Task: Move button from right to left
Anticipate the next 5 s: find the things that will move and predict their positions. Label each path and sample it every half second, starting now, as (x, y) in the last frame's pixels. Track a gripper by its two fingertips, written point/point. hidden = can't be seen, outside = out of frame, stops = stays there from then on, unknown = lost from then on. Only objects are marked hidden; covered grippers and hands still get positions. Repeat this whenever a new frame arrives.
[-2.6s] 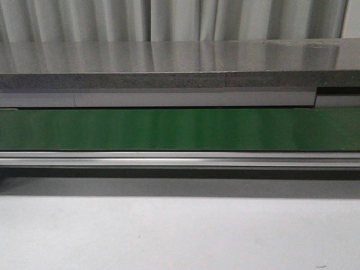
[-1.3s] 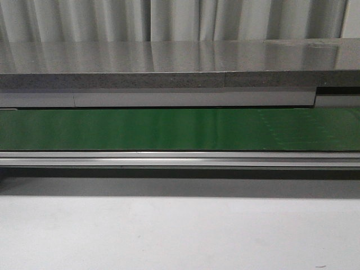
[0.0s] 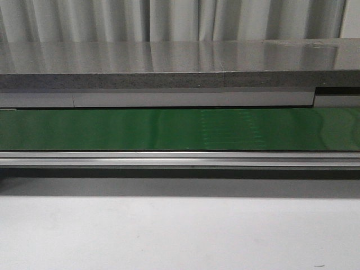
black push button with yellow cap: hidden hidden hidden hidden hidden (353, 113) (339, 117) (321, 120) (295, 120) (268, 120) (241, 120)

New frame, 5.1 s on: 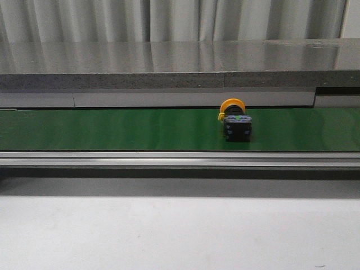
black push button with yellow cap: (235, 120) (209, 120) (184, 120) (161, 120) (136, 120) (111, 120) (85, 120) (61, 120) (43, 120) (25, 100) hidden
black robot gripper: outside outside outside outside outside outside (2, 86)/(60, 84) (26, 118)/(81, 118) (24, 132)/(61, 133) (9, 118)/(33, 118) outside

